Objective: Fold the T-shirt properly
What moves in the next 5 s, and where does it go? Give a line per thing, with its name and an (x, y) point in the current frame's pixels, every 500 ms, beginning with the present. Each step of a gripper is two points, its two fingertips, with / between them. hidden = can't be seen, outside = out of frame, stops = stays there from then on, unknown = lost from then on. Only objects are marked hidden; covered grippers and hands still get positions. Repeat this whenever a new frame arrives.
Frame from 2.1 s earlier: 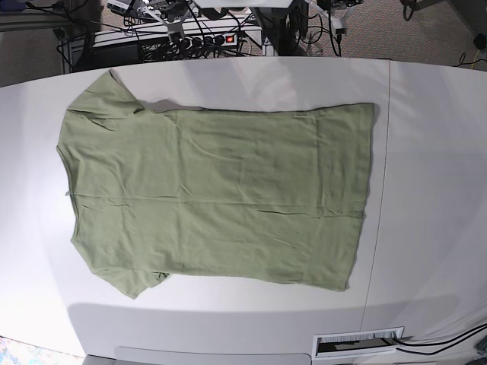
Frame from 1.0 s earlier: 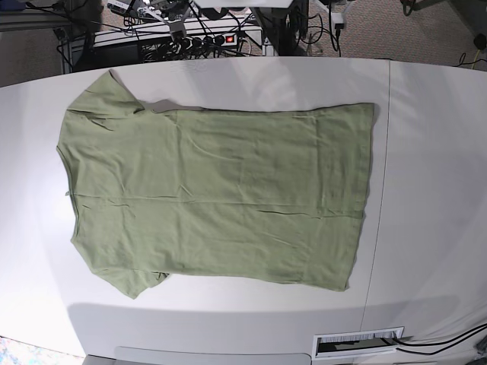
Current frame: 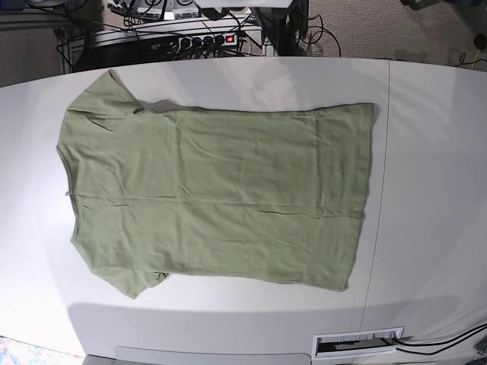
robot's left gripper: outside outside (374, 13)/(374, 13) (366, 68)/(366, 67) (352, 80)/(346, 69) (340, 108)/(336, 97) (336, 123)/(333, 113) (337, 121)/(336, 119) (337, 121)/(336, 119) (337, 121)/(337, 119) (341, 121)/(340, 119)
robot's right gripper: outside (105, 4)/(105, 4) (95, 31)/(94, 31) (87, 64)/(86, 65) (80, 86)/(79, 86) (75, 85)/(75, 86) (72, 79)/(66, 84) (64, 69)/(59, 75) (84, 71)/(74, 85) (81, 70)/(71, 83) (79, 90)/(69, 103)

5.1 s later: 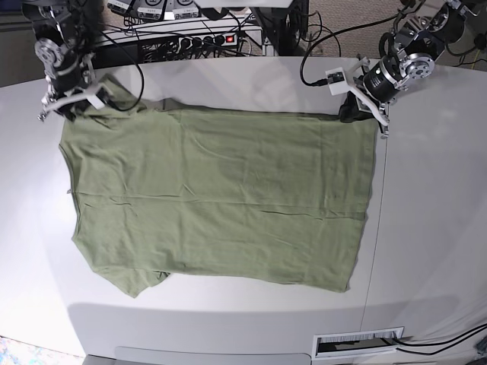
green T-shirt: (214, 190) (215, 190) (219, 182) (226, 168) (225, 170) (217, 184) (210, 187) (204, 186) (205, 186) (208, 188) (210, 189)
robot's left gripper: (341, 121)/(340, 119) (341, 118)/(341, 116) (341, 118)/(341, 117) (348, 98)/(347, 97) (368, 119)/(368, 118) (355, 171)/(355, 170) (348, 180)/(347, 179) (317, 185)/(317, 184) (322, 185)/(321, 184) (344, 195)/(340, 185) (345, 191)/(345, 188)
robot's right gripper: (82, 96)/(73, 109) (86, 95)/(83, 100) (93, 86)/(92, 87) (105, 55)/(105, 56) (75, 71)/(74, 72) (62, 97)/(61, 98) (52, 117)/(51, 117) (44, 123)/(43, 124) (43, 125)/(36, 130) (44, 126)/(36, 132) (40, 138)/(36, 141)

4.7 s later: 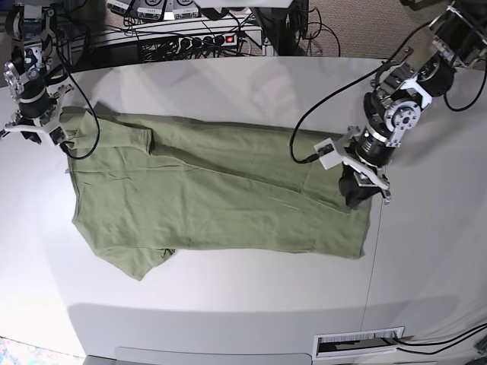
green T-shirt: (210, 189) (210, 189) (211, 189) (216, 185) (223, 177) (231, 163) (240, 148) (243, 142) stops
robot's left gripper: (346, 206)/(341, 196) (341, 186)/(341, 185) (350, 176)/(350, 175) (351, 159)/(351, 158) (368, 131)/(368, 130) (379, 103)/(379, 102) (387, 97)/(387, 97) (388, 169)/(388, 162) (395, 209)/(393, 197) (393, 205)/(391, 193) (385, 197)/(385, 197)
robot's right gripper: (43, 129)/(35, 135) (44, 144)/(43, 144) (62, 148)/(61, 149) (68, 139)/(68, 140) (69, 124)/(68, 125) (72, 99)/(72, 100) (60, 121)/(59, 121) (63, 126)/(62, 126) (65, 130)/(65, 130) (65, 133)/(64, 133) (62, 140)/(62, 140)

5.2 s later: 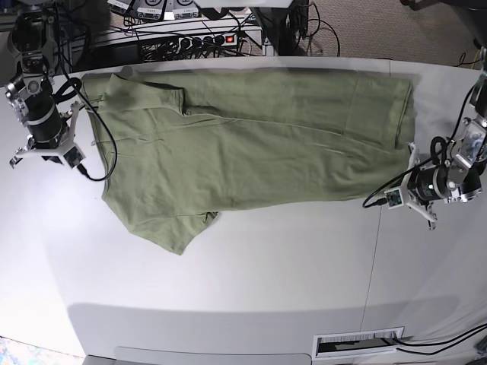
green T-shirt: (243, 145) (244, 143) (248, 144) (253, 146) (257, 148) stops
robot's left gripper: (390, 193)/(390, 192) (380, 185)/(380, 184) (388, 202)/(386, 185) (418, 208)/(413, 191) (405, 189)/(405, 189) (408, 221)/(402, 210) (432, 219)/(424, 212) (434, 210)/(426, 204) (429, 199)/(421, 193) (420, 201)/(413, 197) (426, 207)/(419, 204)
robot's right gripper: (59, 154)/(58, 154) (72, 177)/(62, 182) (68, 198)/(58, 202) stops

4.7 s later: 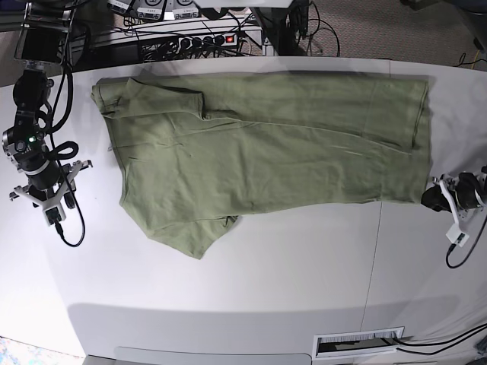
green T-shirt: (258, 148) (258, 148) (258, 148) (258, 148) (259, 150) (276, 157) stops
robot's left gripper: (428, 207)/(422, 204) (426, 206)/(420, 203) (426, 193)/(418, 189) (417, 192)/(415, 191) (423, 202)/(422, 201) (446, 207)/(445, 207) (435, 190)/(434, 190) (435, 189)/(434, 189) (435, 189)/(434, 189) (435, 189)/(434, 189) (436, 193)/(436, 193)
robot's right gripper: (70, 198)/(60, 202) (70, 198)/(60, 202) (70, 198)/(60, 202) (70, 198)/(60, 202) (68, 203)/(58, 207) (67, 204)/(57, 208) (101, 218)/(88, 223) (155, 242)/(143, 247) (159, 221)/(147, 226) (154, 217)/(153, 217) (159, 229)/(158, 230)

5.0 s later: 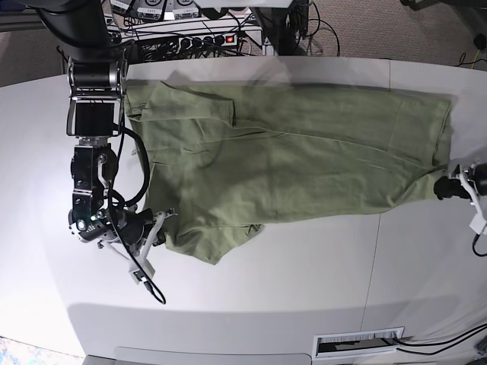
green T-shirt: (279, 158) (281, 153) (280, 147) (277, 137) (276, 131) (279, 128) (281, 125) stops
robot's left gripper: (436, 193)/(436, 193) (461, 183)/(460, 183) (456, 155)/(455, 154) (452, 126)/(451, 125) (462, 121)/(461, 121) (463, 113)/(462, 112) (456, 90)/(456, 89) (457, 89)/(456, 89) (456, 95)/(453, 93) (457, 98)/(452, 95) (453, 97)/(449, 94)
robot's right gripper: (159, 229)/(158, 230) (162, 220)/(161, 220) (167, 210)/(167, 211) (174, 191)/(174, 192) (162, 191)/(161, 191) (171, 193)/(170, 193) (182, 166)/(182, 167) (142, 153)/(142, 154) (167, 169)/(164, 171) (211, 198)/(202, 206) (210, 198)/(198, 207)

